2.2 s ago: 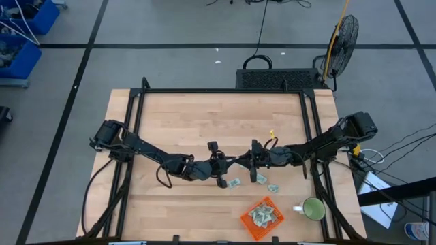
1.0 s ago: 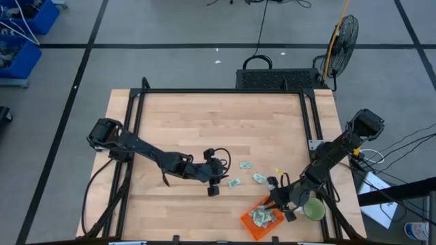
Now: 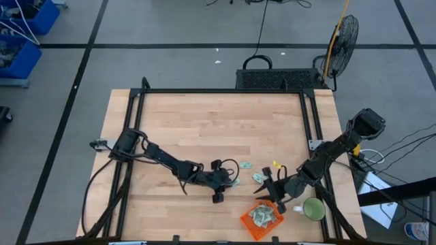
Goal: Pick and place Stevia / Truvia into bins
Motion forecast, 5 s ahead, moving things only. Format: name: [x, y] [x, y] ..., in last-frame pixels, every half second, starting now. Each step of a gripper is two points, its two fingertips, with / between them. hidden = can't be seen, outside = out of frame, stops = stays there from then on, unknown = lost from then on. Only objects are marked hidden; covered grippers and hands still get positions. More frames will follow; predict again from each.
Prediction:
green sweetener packet: [234, 183] [237, 184] [240, 186] [243, 187] [244, 188] [245, 189] [246, 190] [264, 214] stops
robot's left gripper: [230, 180]/[230, 186] [231, 182]/[231, 182] [240, 190]/[240, 190] [242, 189]/[242, 189] [242, 188]/[242, 188] [242, 187]/[242, 188] [242, 182]/[241, 188] [239, 158]/[241, 164] stops
robot's right gripper: [255, 198]/[254, 194] [248, 180]/[248, 175] [244, 186]/[243, 180] [245, 190]/[243, 184] [244, 187]/[242, 182] [243, 185]/[243, 184] [247, 189]/[247, 189] [266, 215]/[266, 215] [265, 216]/[263, 212] [263, 208]/[260, 203] [254, 174]/[254, 168]

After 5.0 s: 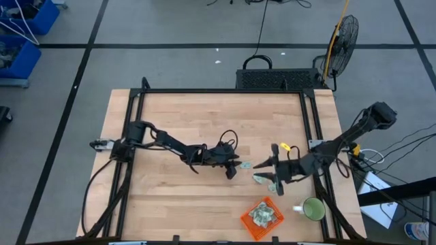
green sweetener packet: [245, 165] [245, 165] [243, 163] [237, 152] [236, 151] [236, 152] [241, 164] [258, 199] [261, 206] stops
robot's left gripper: [239, 158]/[242, 163] [240, 162]/[241, 164] [241, 160]/[241, 161] [232, 148]/[232, 148] [232, 149]/[232, 149] [234, 151]/[234, 151] [233, 150]/[235, 154] [230, 146]/[233, 153] [233, 145]/[236, 152] [236, 149]/[238, 157] [235, 148]/[237, 155]
robot's right gripper: [254, 174]/[254, 168] [254, 174]/[254, 168] [254, 171]/[253, 166] [245, 154]/[246, 150] [237, 153]/[239, 150] [237, 153]/[237, 153] [240, 157]/[240, 157] [263, 204]/[263, 204] [263, 206]/[262, 204] [264, 197]/[262, 192] [273, 192]/[272, 187]

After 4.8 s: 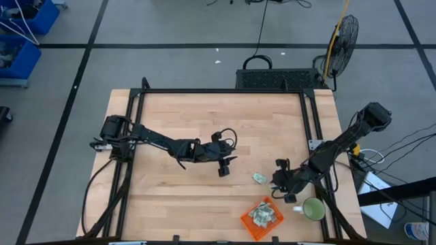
green sweetener packet: [273, 189] [272, 188] [272, 188] [267, 196] [263, 206] [263, 209] stops
green sweetener packet: [260, 178] [260, 178] [260, 178] [260, 178] [260, 178] [260, 178] [260, 178] [260, 177] [258, 184] [255, 206] [253, 214]
robot's right gripper: [272, 189]/[271, 184] [272, 189]/[271, 184] [271, 187]/[271, 186] [265, 194]/[265, 194] [263, 205]/[262, 202] [259, 188]/[258, 182] [263, 181]/[262, 176] [264, 179]/[263, 175] [261, 177]/[261, 176] [258, 206]/[258, 206] [257, 216]/[255, 212]

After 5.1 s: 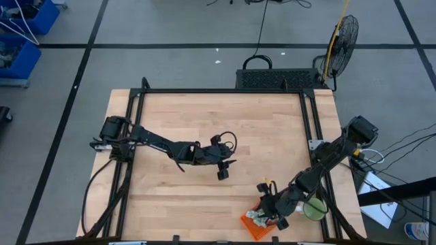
robot's left gripper: [235, 153]/[236, 160] [220, 146]/[222, 154] [189, 134]/[190, 142] [173, 137]/[174, 144] [170, 140]/[169, 146] [173, 144]/[172, 151] stops
robot's right gripper: [258, 218]/[256, 213] [270, 205]/[267, 199] [277, 183]/[274, 177] [284, 163]/[282, 158] [283, 160]/[282, 156] [283, 161]/[281, 156] [279, 164]/[277, 160] [278, 169]/[277, 164] stops

